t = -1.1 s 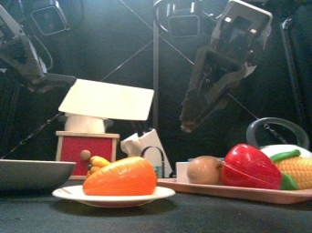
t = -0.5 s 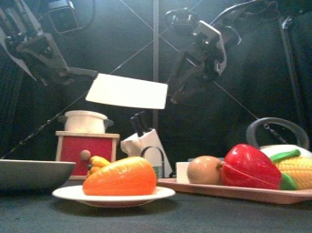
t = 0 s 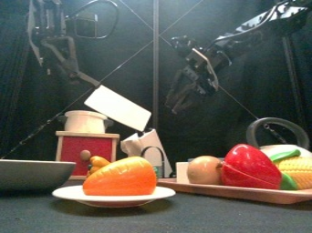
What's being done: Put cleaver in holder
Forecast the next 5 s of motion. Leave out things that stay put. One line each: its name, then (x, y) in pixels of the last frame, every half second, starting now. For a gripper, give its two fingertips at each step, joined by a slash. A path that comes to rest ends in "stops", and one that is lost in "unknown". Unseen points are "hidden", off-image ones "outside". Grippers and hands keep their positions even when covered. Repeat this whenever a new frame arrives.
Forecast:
white cleaver with black handle: (113, 104) (106, 99) (109, 101) (111, 104) (113, 112) (113, 116) (116, 114) (117, 116) (117, 119) (120, 122) (123, 124)
robot's left gripper: (80, 78)/(80, 74) (85, 70)/(86, 67) (93, 68)/(95, 66) (96, 76)/(99, 75) (100, 84)/(102, 83) (99, 89)/(102, 88) (102, 86)/(104, 85) (103, 88)/(105, 87) (103, 91)/(105, 90) (107, 91)/(109, 90) (111, 93)/(113, 92)
robot's right gripper: (167, 98)/(175, 107) (172, 119)/(175, 123) (164, 133)/(165, 134) (164, 136)/(166, 137) (162, 137)/(164, 138) (162, 137)/(163, 138) (162, 137)/(163, 138) (161, 138)/(162, 139) (158, 138)/(160, 139) (156, 140)/(157, 141) (156, 140)/(157, 142)

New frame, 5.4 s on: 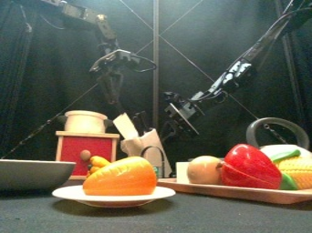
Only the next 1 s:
white cleaver with black handle: (126, 126) (133, 137) (139, 144)
robot's left gripper: (115, 98)/(117, 97) (112, 106)/(124, 102) (118, 103)/(130, 99)

